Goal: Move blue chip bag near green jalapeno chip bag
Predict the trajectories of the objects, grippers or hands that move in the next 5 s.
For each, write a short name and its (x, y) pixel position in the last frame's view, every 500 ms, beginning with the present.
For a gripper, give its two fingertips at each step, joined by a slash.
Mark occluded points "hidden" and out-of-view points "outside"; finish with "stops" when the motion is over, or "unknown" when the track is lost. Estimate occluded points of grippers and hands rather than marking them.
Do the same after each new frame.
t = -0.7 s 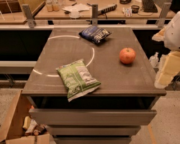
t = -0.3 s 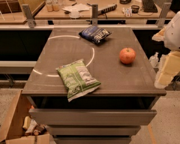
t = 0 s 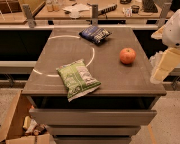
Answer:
blue chip bag: (95, 35) (95, 35) (95, 35) (95, 35) (95, 35) (95, 35) (95, 35) (95, 35) (95, 35) (93, 34) (90, 34)
robot gripper: (154, 81)/(154, 72) (140, 64)/(142, 56) (125, 50)/(127, 44) (117, 46)/(120, 40) (112, 45)/(115, 39) (108, 45)/(112, 38) (103, 44)/(107, 38) (97, 43)/(102, 36) (93, 42)/(99, 35) (91, 41)/(96, 34) (91, 40)/(94, 34)

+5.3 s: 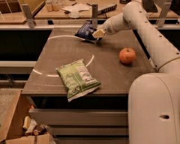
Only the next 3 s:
blue chip bag: (89, 33) (92, 32) (93, 35) (90, 38) (87, 43) (87, 48) (91, 54)
robot gripper: (94, 35)/(95, 32) (98, 33)/(99, 29) (100, 35)/(100, 30) (98, 38)/(97, 32) (95, 42)/(94, 37) (94, 46)/(94, 38) (95, 51)/(95, 33)

